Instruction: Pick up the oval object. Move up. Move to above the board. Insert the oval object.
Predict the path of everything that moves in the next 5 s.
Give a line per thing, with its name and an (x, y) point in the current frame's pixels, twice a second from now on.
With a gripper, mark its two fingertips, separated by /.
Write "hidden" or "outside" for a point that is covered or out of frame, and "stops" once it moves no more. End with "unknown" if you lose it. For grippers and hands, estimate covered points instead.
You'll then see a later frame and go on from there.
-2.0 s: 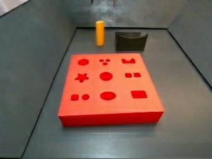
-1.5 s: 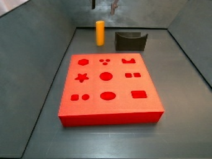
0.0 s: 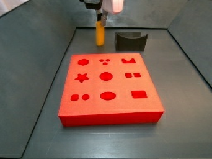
orange oval peg: (100, 33) (100, 32) (101, 30) (101, 23) hidden hidden hidden hidden (92, 0) (98, 5) (95, 8)
gripper: (105, 27)/(100, 23) (105, 25)/(100, 22) (105, 24)/(100, 21) (106, 15)/(101, 12) (103, 4)/(98, 2) outside outside outside outside outside outside

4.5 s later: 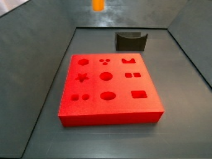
orange oval peg: (98, 5) (95, 8) (100, 21) (106, 33) (112, 47) (115, 54) (113, 55) (109, 57) (109, 60) (108, 59) (106, 59)
gripper: outside outside outside (115, 17)/(97, 17) (125, 35)/(109, 34) (126, 39)/(109, 39) (123, 41)/(107, 40) (119, 44)/(104, 44) (118, 47)/(103, 47) (117, 46)/(102, 45) (116, 46)/(100, 45)

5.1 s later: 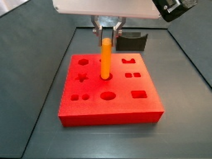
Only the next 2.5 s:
orange oval peg: (106, 59) (109, 58) (110, 58) (109, 63) (109, 68) (109, 72)
gripper: (116, 46)/(100, 45) (119, 45)/(103, 44) (119, 45)/(104, 45) (117, 49)/(102, 49) (117, 57)/(102, 56) (117, 64)/(103, 63)

